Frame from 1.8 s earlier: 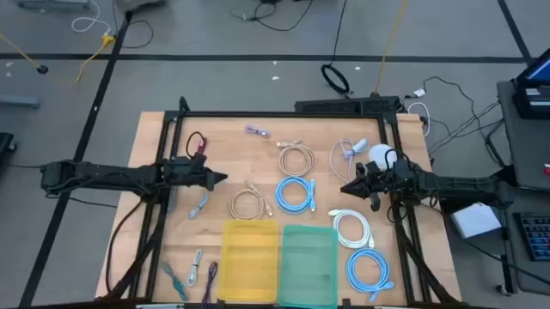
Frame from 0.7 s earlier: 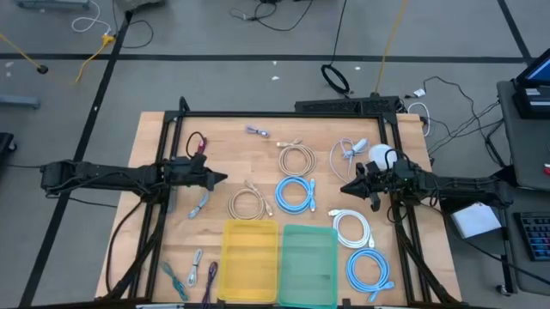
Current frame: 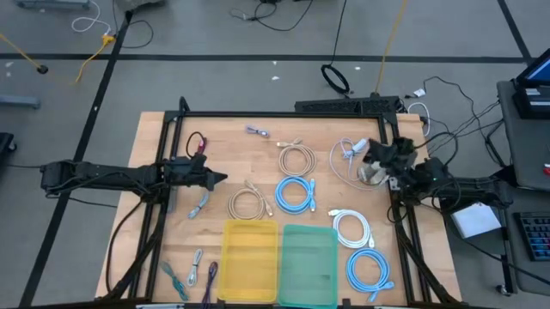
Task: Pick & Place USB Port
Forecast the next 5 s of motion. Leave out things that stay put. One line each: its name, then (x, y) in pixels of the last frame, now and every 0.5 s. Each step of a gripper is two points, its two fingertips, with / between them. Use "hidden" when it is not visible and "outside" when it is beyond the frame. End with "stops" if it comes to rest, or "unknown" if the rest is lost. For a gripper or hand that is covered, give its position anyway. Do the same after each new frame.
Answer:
robot's left gripper: (228, 176)/(228, 176) (227, 170)/(228, 170) (213, 130)/(213, 129) (167, 88)/(166, 89) (204, 114)/(205, 116) (227, 123)/(229, 133) (257, 125)/(256, 135) (257, 119)/(259, 129) (256, 124)/(258, 134) (256, 129)/(258, 135) (255, 138)/(256, 138)
robot's right gripper: (364, 143)/(364, 143) (381, 130)/(381, 130) (390, 122)/(390, 122) (414, 96)/(413, 96) (326, 123)/(332, 113) (311, 139)/(317, 127) (314, 161)/(318, 149) (308, 173)/(311, 161) (306, 173)/(308, 161) (306, 179)/(307, 166) (306, 178)/(306, 165)

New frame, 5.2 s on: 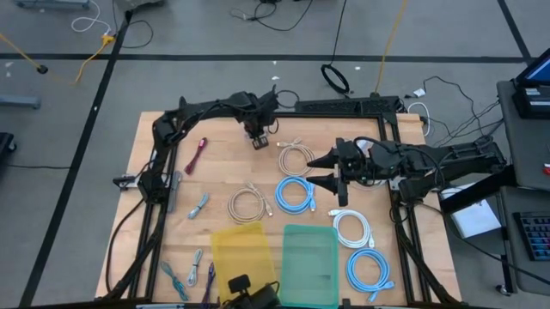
lavender bundled cable: (257, 132) (269, 136) (281, 141) (292, 150) (294, 154) (297, 168) (310, 222) (326, 252) (318, 274) (314, 281) (311, 286)
robot's left gripper: (256, 134)/(256, 134) (273, 96)/(273, 96) (280, 139)/(281, 140) (290, 151)/(290, 151) (292, 155)/(292, 155) (274, 157)/(275, 159) (224, 123)/(225, 124) (252, 196)/(252, 196) (256, 243)/(256, 243) stops
robot's right gripper: (306, 178)/(306, 165) (301, 161)/(306, 152) (302, 147)/(302, 138) (293, 155)/(292, 146) (294, 156)/(292, 148) (291, 158)/(291, 157) (304, 226)/(304, 226) (326, 252)/(326, 251) (318, 280)/(318, 279) (316, 284)/(316, 282) (312, 291)/(310, 279)

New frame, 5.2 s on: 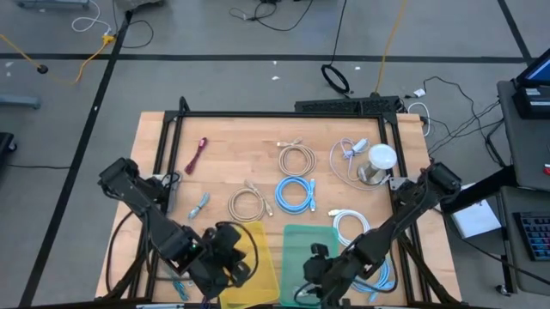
robot's left gripper: (244, 257)/(245, 257) (194, 258)/(194, 258) (199, 261)/(199, 261) (218, 248)/(218, 248) (201, 212)/(201, 212) (200, 181)/(200, 181) (199, 182)/(199, 182) (199, 181)/(199, 182) (200, 185)/(200, 185) stops
robot's right gripper: (306, 294)/(304, 280) (313, 288)/(309, 274) (322, 292)/(317, 278) (319, 296)/(314, 281) (317, 293)/(313, 279) (299, 187)/(303, 178) (303, 174)/(305, 166) (312, 181)/(311, 172) (298, 177)/(296, 168) (308, 171)/(306, 163) (307, 175)/(305, 166)

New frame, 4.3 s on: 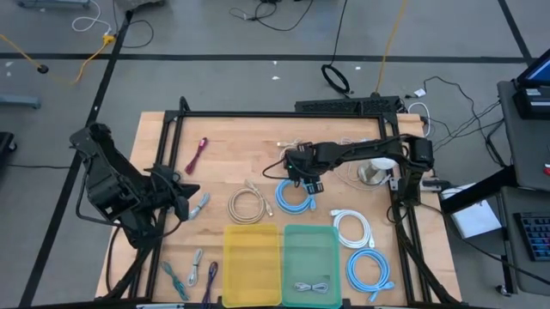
beige coiled cable: (297, 159) (301, 157) (306, 156) (311, 154) (308, 154) (305, 154) (302, 154) stops
robot's right gripper: (306, 174)/(304, 166) (305, 171)/(304, 163) (311, 177)/(310, 169) (312, 169)/(312, 169) (302, 147)/(302, 147) (309, 167)/(309, 160) (320, 177)/(318, 163) (316, 175)/(313, 161) (307, 172)/(304, 157) (309, 162)/(308, 148) (313, 171)/(310, 157)

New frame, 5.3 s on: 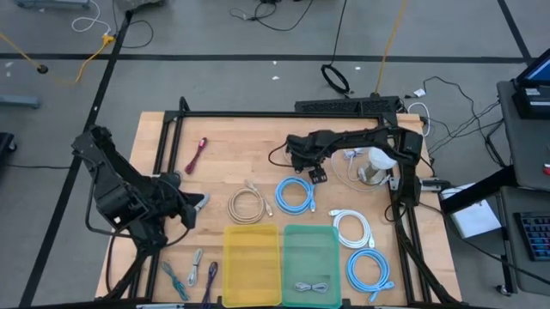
beige coiled cable: (301, 152) (306, 151) (307, 148) (294, 174) (272, 234) (262, 257) (258, 258) (254, 258) (251, 264) (249, 270) (249, 270)
robot's left gripper: (204, 195)/(204, 196) (204, 194)/(204, 194) (203, 190)/(203, 191) (202, 185)/(203, 185) (204, 185)/(205, 185) (217, 205)/(217, 205) (207, 221)/(208, 221) (207, 222)/(207, 223) (207, 223)/(207, 223) (208, 223)/(209, 223) (216, 221)/(216, 222)
robot's right gripper: (314, 174)/(311, 161) (315, 168)/(315, 167) (312, 151)/(312, 151) (293, 179)/(293, 179) (282, 268)/(282, 267) (261, 264)/(261, 263) (257, 261)/(257, 261) (255, 271)/(255, 271) (253, 270)/(252, 262) (258, 273)/(256, 261) (278, 224)/(275, 212)

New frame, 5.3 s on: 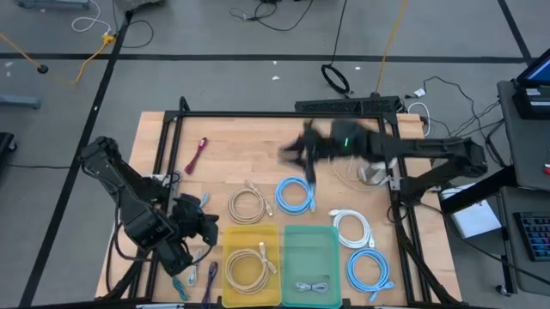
robot's left gripper: (218, 215)/(219, 216) (207, 167)/(208, 168) (207, 139)/(208, 139) (217, 148)/(218, 149) (219, 148)/(220, 148) (217, 154)/(218, 154) (196, 152)/(197, 153) (186, 153)/(195, 159) (192, 144)/(202, 148) (188, 160)/(198, 164) (196, 162)/(200, 164)
robot's right gripper: (278, 154)/(279, 148) (294, 162)/(294, 157) (293, 176)/(290, 170) (288, 185)/(286, 179) (271, 161)/(269, 156) (277, 155)/(276, 151) (315, 140)/(314, 135) (321, 144)/(319, 139) (320, 155)/(318, 151) stops

